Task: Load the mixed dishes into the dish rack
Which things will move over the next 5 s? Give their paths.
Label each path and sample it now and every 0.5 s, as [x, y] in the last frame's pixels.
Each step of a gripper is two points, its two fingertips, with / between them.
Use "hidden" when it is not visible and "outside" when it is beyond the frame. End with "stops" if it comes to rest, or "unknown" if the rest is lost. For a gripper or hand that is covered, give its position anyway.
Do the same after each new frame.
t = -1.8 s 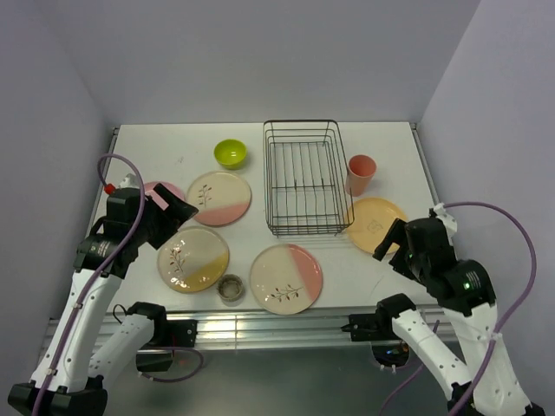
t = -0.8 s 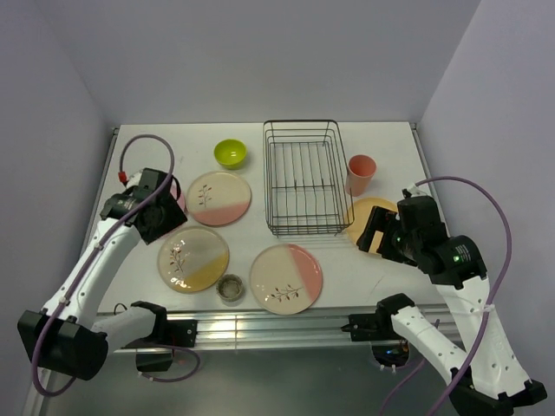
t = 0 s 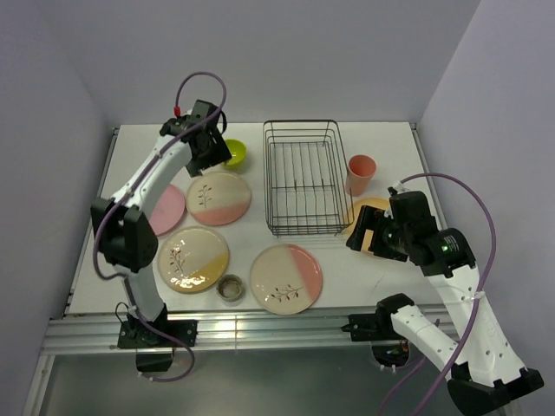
lime green bowl: [231, 153] [231, 153] [231, 153] [230, 152] [226, 144] [254, 164] [275, 182] [288, 193] [290, 191] stops
robot's left gripper: [203, 174]/[225, 164] [213, 172]/[233, 160] [200, 170]/[217, 157] [212, 162]/[219, 156] [213, 160]/[213, 160] [236, 160]/[237, 160] [266, 195]/[266, 195] [276, 200]/[277, 199] [277, 199]/[277, 198] [278, 195]/[278, 194] [279, 194]/[279, 194]
robot's right gripper: [348, 243]/[377, 250] [353, 246]/[383, 253] [356, 247]/[385, 256] [360, 253]/[390, 262] [359, 250]/[390, 260] [339, 234]/[366, 240] [308, 201]/[326, 210] [296, 188]/[311, 197] stops

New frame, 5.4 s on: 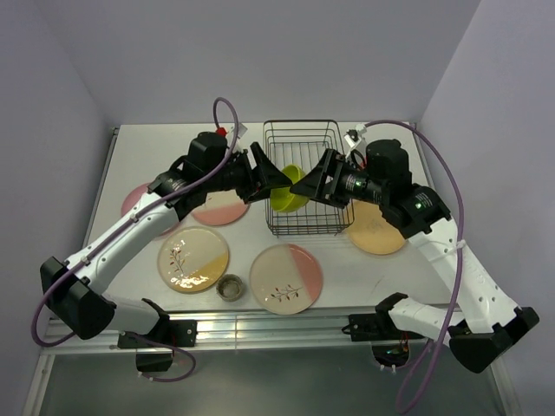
lime green bowl: [289, 188] [293, 164] [308, 148] [317, 152] [317, 153] hidden [304, 159] stops
robot's left gripper: [275, 193]/[290, 182] [219, 184]/[242, 164] [203, 215]/[229, 198] [200, 223]/[228, 209] [195, 233]/[223, 219] [189, 237]/[219, 223] [189, 234]/[219, 227] [206, 251]/[232, 249] [213, 251]/[230, 250] [222, 248]/[222, 248] [223, 238]/[223, 238]
robot's right gripper: [292, 188]/[307, 195] [283, 161]/[303, 166] [298, 144]/[320, 142] [307, 153]/[325, 146] [299, 159]/[321, 148] [283, 154]/[306, 144] [304, 168]/[336, 168] [328, 218]/[355, 221] [331, 222]/[357, 225] [329, 222]/[355, 226] [325, 223]/[352, 225]

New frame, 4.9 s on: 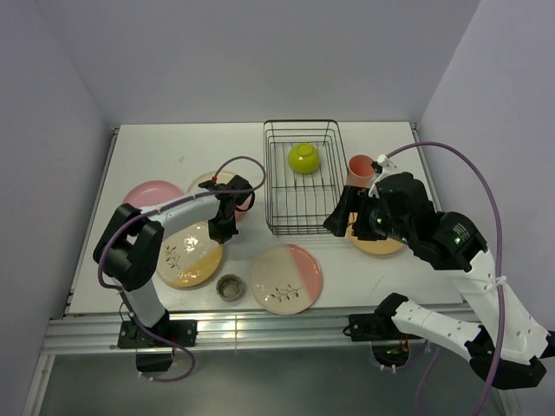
cream and yellow plate: [189, 254] [193, 250] [199, 247] [200, 247] [202, 247] [204, 246] [205, 247] [206, 247] [206, 248] [210, 245] [219, 219]
robot's left gripper: [221, 241]/[221, 241] [224, 238]/[224, 238] [227, 232]/[227, 232] [228, 232]/[228, 232] [229, 231]/[229, 231] [229, 232]/[230, 232] [230, 233]/[231, 233] [232, 233]/[232, 233] [226, 233]/[233, 231] [200, 216]/[231, 205] [189, 231]/[216, 214]
robot's right gripper: [326, 223]/[352, 225] [320, 229]/[345, 230] [307, 232]/[331, 231] [293, 242]/[316, 239] [243, 250]/[265, 246] [228, 249]/[247, 250] [221, 254]/[237, 255] [220, 251]/[227, 251] [221, 250]/[225, 251] [229, 252]/[232, 253] [230, 212]/[233, 214]

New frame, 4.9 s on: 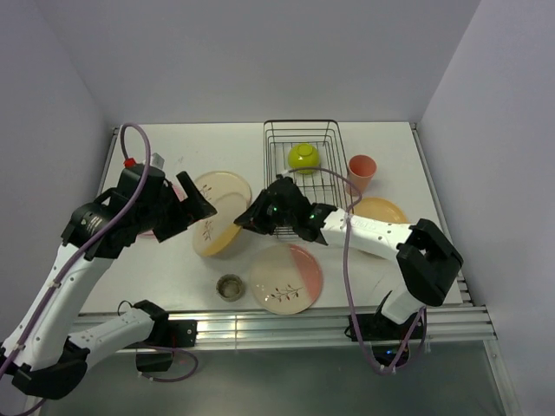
cream and yellow plate: [219, 224] [218, 194] [233, 166] [243, 160] [249, 170] [248, 167] [247, 156] [261, 160] [268, 171] [269, 187] [269, 188]
robot's left gripper: [186, 226]/[215, 210] [198, 236]/[222, 216] [224, 233]/[234, 206] [237, 213]/[234, 185] [236, 192]/[225, 171] [232, 179]/[231, 175] [230, 163]/[232, 160] [252, 165]/[256, 163] [263, 167]/[269, 167] [262, 180]/[267, 180] [264, 182]/[269, 183]
robot's right gripper: [235, 222]/[238, 224] [225, 193]/[227, 196] [257, 166]/[259, 169] [267, 164]/[268, 167] [276, 177]/[277, 180] [275, 174]/[276, 178] [277, 164]/[287, 181] [310, 173]/[329, 187] [336, 190]/[360, 202] [352, 195]/[377, 208] [358, 199]/[383, 212]

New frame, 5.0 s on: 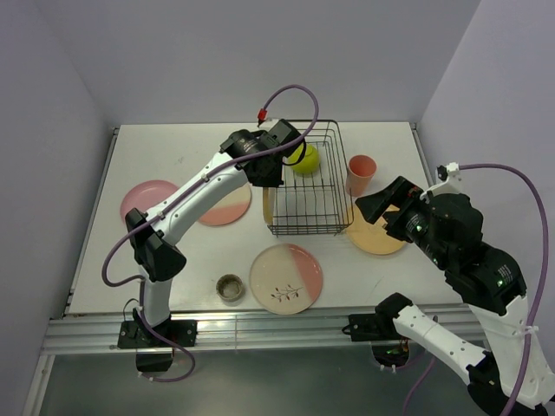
small speckled cup: [230, 288] [230, 288] [230, 288] [230, 288] [230, 288] [230, 288] [230, 288] [230, 288] [226, 288] [225, 234] [248, 179]
robot's left gripper: [264, 182]/[269, 183] [268, 184]/[273, 184] [269, 191]/[274, 191] [261, 194]/[291, 194] [252, 182]/[286, 181] [189, 171]/[223, 157] [196, 193]/[228, 179] [193, 199]/[223, 182] [191, 201]/[221, 184] [184, 196]/[213, 179] [207, 180]/[229, 177]
robot's right gripper: [358, 199]/[383, 212] [364, 200]/[390, 213] [366, 201]/[391, 214] [364, 203]/[390, 217] [358, 203]/[384, 214] [288, 242]/[309, 240] [250, 286]/[266, 278] [242, 292]/[252, 286] [233, 284]/[237, 282] [220, 255]/[220, 255] [260, 180]/[260, 180]

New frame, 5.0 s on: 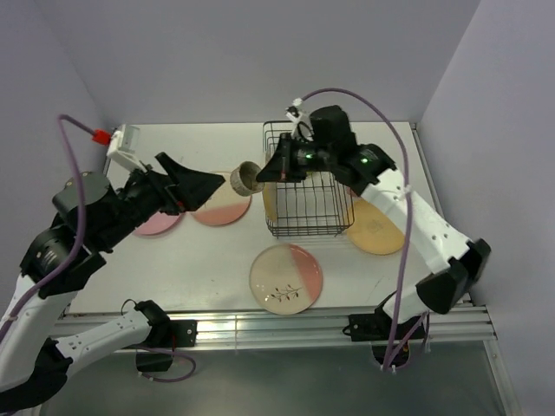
small speckled cup: [247, 179] [264, 195] [280, 186] [278, 180] [278, 175] [288, 151] [280, 134] [266, 122] [271, 122] [281, 133] [287, 145]
robot's left gripper: [201, 180]/[224, 176] [255, 172]/[270, 191] [269, 176]/[276, 202] [272, 166]/[281, 191] [277, 169]/[286, 189] [283, 155]/[296, 165] [272, 109]/[293, 107] [250, 115]/[269, 112] [265, 127]/[282, 124] [274, 137]/[292, 135] [278, 147]/[296, 145]
robot's right gripper: [257, 180]/[257, 180] [271, 199]/[271, 199] [281, 191]/[281, 191] [280, 187]/[280, 187] [279, 181]/[279, 181] [282, 168]/[278, 186] [329, 197]/[345, 207] [359, 200]/[383, 207] [368, 208]/[394, 215] [369, 211]/[395, 218] [371, 216]/[396, 222]

